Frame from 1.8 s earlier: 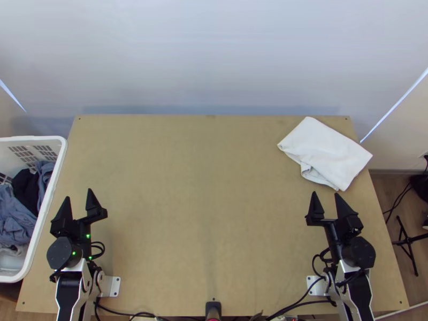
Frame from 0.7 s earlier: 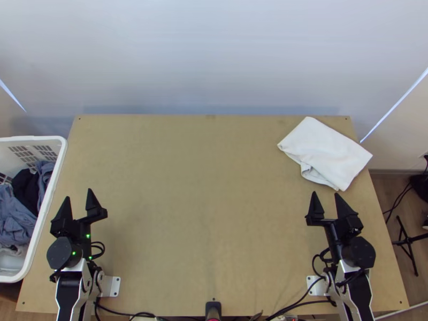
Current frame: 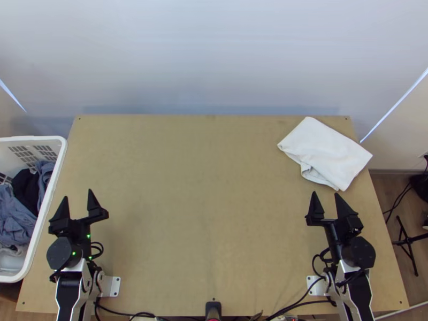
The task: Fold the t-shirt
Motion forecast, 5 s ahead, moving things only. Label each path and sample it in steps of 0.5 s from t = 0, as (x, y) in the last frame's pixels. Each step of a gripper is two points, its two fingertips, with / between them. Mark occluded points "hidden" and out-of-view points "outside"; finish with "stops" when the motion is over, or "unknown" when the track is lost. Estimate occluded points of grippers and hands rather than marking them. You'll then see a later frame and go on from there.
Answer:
blue t-shirt: (19, 210) (19, 210) (19, 210) (19, 210) (19, 210) (18, 206) (19, 177) (81, 166) (126, 165) (182, 168) (229, 148)
robot's left gripper: (72, 198)/(96, 191) (29, 187)/(57, 174) outside/(18, 189) outside/(19, 210) (4, 227)/(25, 215) (1, 209)/(1, 209) outside (98, 103)/(98, 103) (197, 135)/(197, 135) (265, 136)/(265, 136) (250, 62)/(250, 62)

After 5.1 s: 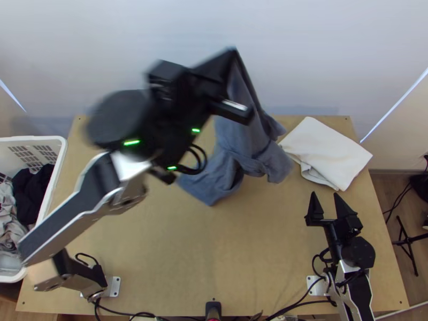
blue t-shirt: (238, 143) (205, 151) (172, 159) (147, 166) (153, 167) (159, 168) (163, 168) (159, 166) (148, 160) (140, 163) (140, 167)
robot's left gripper: (240, 44)/(240, 44) (134, 40)/(134, 40) (69, 114)/(69, 114) (67, 141)/(67, 141) (90, 119)/(90, 119) (140, 102)/(140, 102) (178, 108)/(178, 108) (143, 99)/(143, 99) (81, 128)/(81, 128) (56, 160)/(56, 160) (58, 183)/(77, 175)

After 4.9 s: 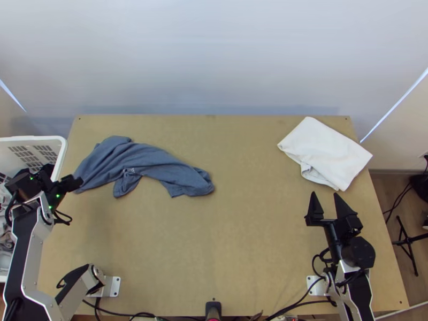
blue t-shirt: (140, 167) (140, 167) (140, 167) (140, 167) (140, 167) (140, 167) (140, 167) (140, 166) (150, 161) (179, 159) (181, 165)
robot's left gripper: (60, 181)/(72, 176) (63, 175)/(85, 165) (78, 183)/(101, 175) (77, 187)/(100, 178) (81, 198)/(103, 188) (81, 200)/(104, 191) (80, 201)/(103, 191) (81, 199)/(103, 190) (83, 198)/(105, 188) (85, 197)/(107, 188) (88, 193)/(110, 184)
robot's right gripper: (311, 192)/(334, 193) (311, 192)/(334, 193) (311, 192)/(334, 193) (288, 197)/(311, 190) (232, 198)/(254, 188) (198, 192)/(217, 187) (200, 183)/(213, 184) (202, 181)/(204, 181) (204, 146)/(204, 146) (256, 119)/(256, 119) (238, 153)/(238, 153)

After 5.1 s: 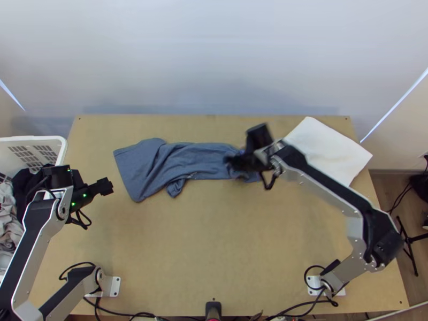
blue t-shirt: (180, 166) (184, 168) (187, 171) (187, 171) (187, 170) (181, 164) (187, 151) (206, 154) (207, 155) (207, 156) (201, 155)
robot's left gripper: (89, 193)/(111, 184) (90, 193)/(112, 185) (91, 193)/(113, 185) (92, 192)/(115, 184) (92, 193)/(115, 185) (93, 193)/(115, 185) (93, 190)/(115, 182) (109, 185)/(132, 181) (140, 195)/(160, 203) (159, 190)/(165, 192) (145, 169)/(145, 169)
robot's right gripper: (232, 164)/(232, 164) (213, 214)/(222, 213) (222, 219)/(234, 218) (220, 219)/(231, 218) (216, 211)/(225, 211) (222, 157)/(222, 157) (247, 95)/(247, 95) (270, 95)/(271, 95) (271, 100)/(271, 100) stops

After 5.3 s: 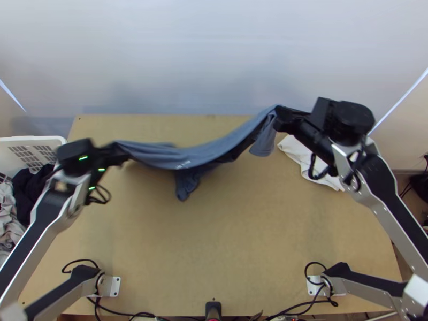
blue t-shirt: (198, 154) (179, 166) (182, 183) (173, 179) (165, 163) (150, 142) (179, 182) (178, 188) (176, 193) (176, 197) (176, 197)
robot's left gripper: (114, 142)/(114, 142) (46, 138)/(46, 138) (59, 164)/(59, 164) (89, 165)/(89, 165) (82, 99)/(82, 99) (46, 100)/(46, 100) (110, 193)/(110, 193) (136, 234)/(136, 234) (135, 214)/(154, 216) (119, 159)/(137, 153) (124, 146)/(134, 143)
robot's right gripper: (275, 105)/(275, 105) (308, 124)/(309, 124) (293, 140)/(294, 140) (270, 144)/(271, 143) (265, 136)/(266, 136) (263, 142)/(264, 142) (263, 140)/(263, 140) (261, 138)/(262, 138) (261, 137)/(261, 137) (259, 136)/(259, 135) (258, 135)/(258, 135)

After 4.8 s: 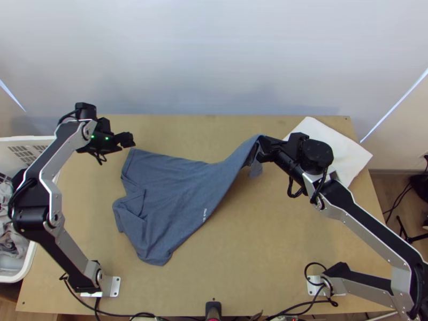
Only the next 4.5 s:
blue t-shirt: (176, 197) (176, 197) (176, 190) (175, 184) (169, 154) (175, 121) (181, 87) (191, 67) (222, 158) (221, 215)
robot's left gripper: (121, 150)/(135, 145) (124, 148)/(134, 145) (128, 153)/(138, 151) (136, 146)/(136, 146) (104, 95)/(104, 95) (68, 63)/(68, 63) (64, 25)/(64, 25) (7, 11)/(7, 11) outside (26, 144)/(26, 144)
robot's right gripper: (258, 135)/(258, 135) (258, 134)/(259, 134) (258, 133)/(258, 133) (259, 132)/(259, 132) (267, 120)/(267, 120) (293, 91)/(293, 91) (298, 47)/(298, 48) outside outside (385, 141)/(385, 141)

